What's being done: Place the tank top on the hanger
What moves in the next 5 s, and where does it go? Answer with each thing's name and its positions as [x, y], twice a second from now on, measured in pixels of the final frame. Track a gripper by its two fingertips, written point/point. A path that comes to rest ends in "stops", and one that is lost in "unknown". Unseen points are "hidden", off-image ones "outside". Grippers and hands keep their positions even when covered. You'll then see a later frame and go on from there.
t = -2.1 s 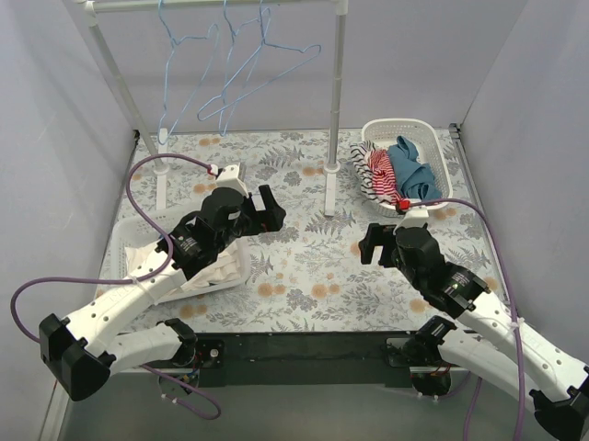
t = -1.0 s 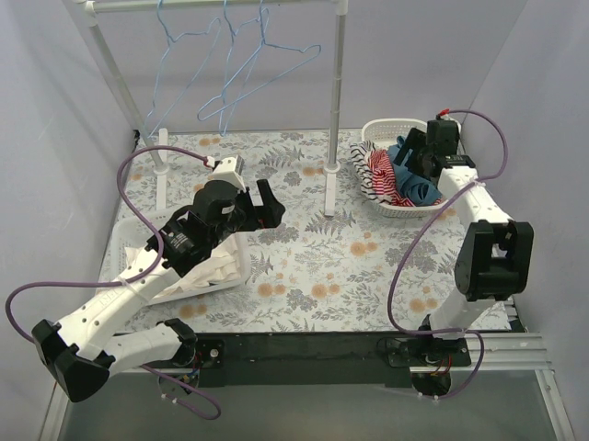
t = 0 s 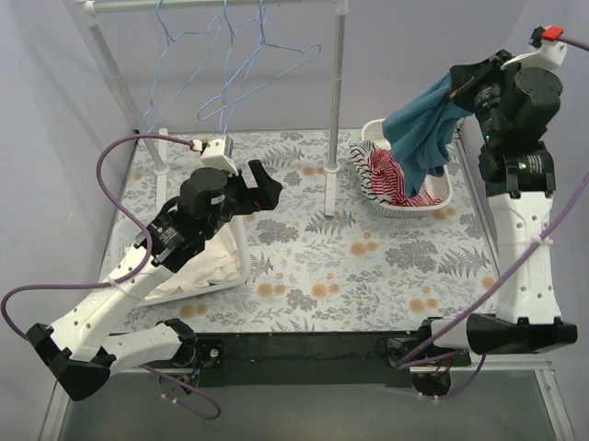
blue tank top: [423, 130] [375, 195] [317, 240] [313, 239] [314, 238] [317, 234] [326, 229] [340, 224] stops
robot's left gripper: [246, 188]/[280, 184] [241, 186]/[275, 182] [259, 241]/[284, 239] [274, 270]/[292, 267] [286, 280]/[303, 279] [314, 280]/[329, 281] [311, 269]/[313, 269] [263, 199]/[265, 198] [303, 230]/[324, 232] [360, 260]/[379, 263] [366, 253]/[371, 254]
robot's right gripper: [456, 67]/[456, 67] [349, 127]/[349, 127] [331, 191]/[349, 192] [314, 248]/[327, 244] [329, 232]/[329, 232] [352, 216]/[352, 216] [370, 205]/[370, 205] [386, 170]/[386, 170] [379, 194]/[379, 194] [387, 194]/[387, 194] [388, 199]/[388, 199]

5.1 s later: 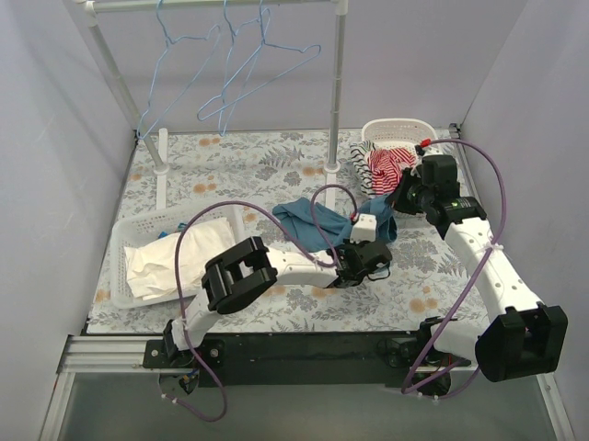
blue tank top: [339, 228] [325, 232] [318, 236] [318, 235] [318, 232] [334, 210] [328, 214] [332, 259] [329, 265] stops
robot's left gripper: [360, 255]/[362, 256] [295, 228]/[298, 228] [297, 257]/[309, 258] [304, 293]/[321, 296] [310, 274]/[314, 274] [316, 195]/[318, 195] [291, 131]/[294, 131] [280, 245]/[285, 245] [281, 207]/[299, 208] [241, 53]/[269, 51] [232, 63]/[252, 64]
robot's right gripper: [388, 199]/[388, 199] [374, 213]/[374, 213] [364, 232]/[364, 232] [365, 221]/[365, 221] [366, 217]/[366, 217] [375, 156]/[375, 156] [402, 80]/[402, 80] [363, 232]/[365, 233] [362, 207]/[375, 208] [357, 210]/[370, 210] [355, 212]/[367, 211]

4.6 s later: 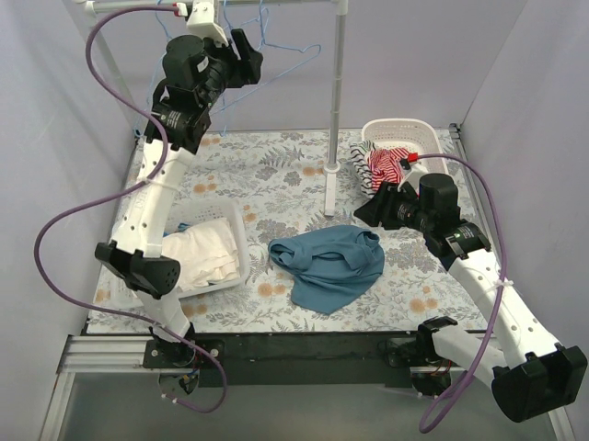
light blue wire hanger: [260, 67] [260, 67] [255, 65] [246, 63] [249, 65] [258, 80] [270, 138] [270, 207] [258, 230] [264, 249] [274, 249]
robot's left gripper: [236, 56]/[259, 54] [233, 60]/[252, 62] [238, 69]/[253, 72] [250, 82]/[252, 83] [252, 78]/[255, 78] [255, 86]/[257, 86] [278, 169]/[280, 170] [265, 232]/[266, 233] [254, 250]/[256, 251] [257, 269]/[258, 270] [268, 266]/[269, 266]
robot's right gripper: [356, 211]/[368, 211] [355, 212]/[367, 211] [354, 213]/[367, 212] [355, 214]/[367, 213] [356, 213]/[369, 212] [361, 210]/[376, 210] [369, 227]/[384, 227] [343, 271]/[358, 267] [345, 258]/[359, 255] [354, 236]/[354, 236] [350, 229]/[350, 229]

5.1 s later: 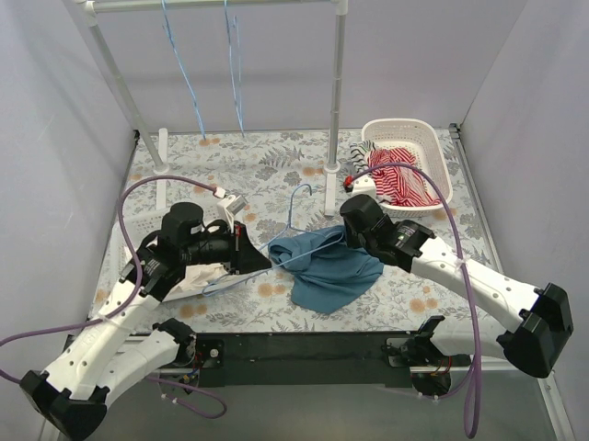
light blue wire hanger: [277, 248] [299, 254] [321, 247] [333, 240] [337, 239] [343, 239] [349, 236] [353, 234] [358, 233] [363, 233] [374, 230]
robot's left gripper: [271, 263]/[272, 264] [291, 270]/[292, 271] [321, 265]/[322, 267] [334, 256]/[334, 258] [335, 259]/[336, 260] [337, 248]/[342, 254] [289, 236]/[300, 237] [280, 287]/[290, 285] [292, 286]/[301, 284] [302, 282]/[303, 282] [285, 253]/[286, 252]
robot's right gripper: [351, 230]/[351, 230] [351, 224]/[351, 224] [353, 217]/[353, 217] [358, 226]/[378, 221] [334, 217]/[350, 208] [346, 211]/[346, 211] [355, 207]/[356, 207] [358, 207]/[359, 207] [360, 208]/[360, 208] [366, 208]/[366, 208] [378, 203]/[379, 203]

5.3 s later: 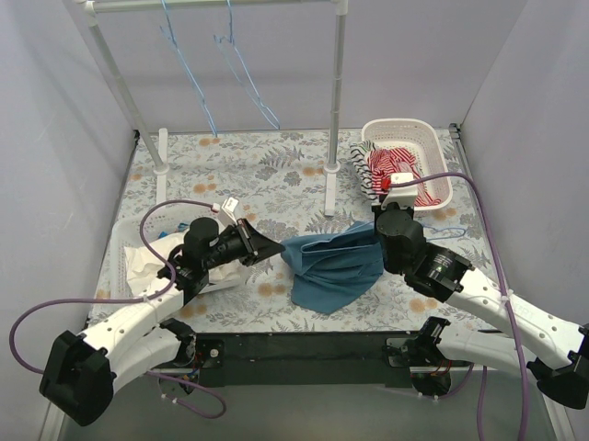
blue tank top: [334, 264] [335, 262] [333, 260] [329, 253] [332, 235] [322, 214] [318, 228] [318, 232] [318, 236] [319, 241] [320, 232]
light blue wire hanger: [381, 229] [378, 222] [361, 215] [341, 204] [334, 169] [333, 153] [318, 185] [317, 187] [316, 190] [314, 194] [310, 183]
robot's left gripper: [283, 247]/[284, 247] [285, 236]/[286, 235] [286, 226]/[287, 226] [284, 215]/[289, 212] [249, 156]/[267, 167] [245, 117]/[264, 134] [262, 175]/[275, 189] [266, 197]/[279, 210] [287, 211]/[299, 222] [295, 223]/[298, 225] [293, 219]/[295, 220]
robot's right gripper: [388, 202]/[388, 202] [386, 202]/[386, 202] [375, 186]/[375, 186] [349, 173]/[350, 173] [345, 134]/[345, 134] [349, 97]/[350, 97] [323, 140]/[324, 140] [321, 146]/[321, 145] [319, 147]/[320, 147] [315, 158]/[322, 154] [323, 182]/[355, 164]

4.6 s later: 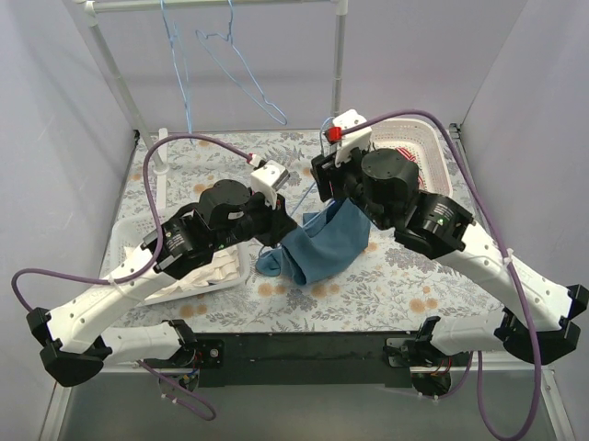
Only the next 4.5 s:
blue tank top: [321, 243] [320, 229] [316, 211] [310, 187] [304, 163] [298, 143] [295, 135] [298, 139] stops
light blue wire hanger: [311, 195] [309, 180] [310, 158] [316, 121] [320, 86] [305, 69] [302, 66] [306, 74] stops
robot's left gripper: [294, 221]/[297, 223] [291, 214]/[294, 215] [287, 177]/[291, 177] [287, 132]/[291, 132] [310, 109]/[314, 109] [289, 85]/[293, 85] [292, 83]/[296, 83] [291, 99]/[312, 99] [280, 128]/[320, 133] [278, 246]/[312, 253]
robot's right gripper: [312, 168]/[336, 155] [338, 188]/[372, 174] [355, 207]/[389, 200] [345, 223]/[376, 216] [343, 226]/[374, 218] [344, 227]/[374, 220] [344, 231]/[374, 224] [345, 231]/[374, 224] [346, 233]/[377, 227] [343, 258]/[373, 252]

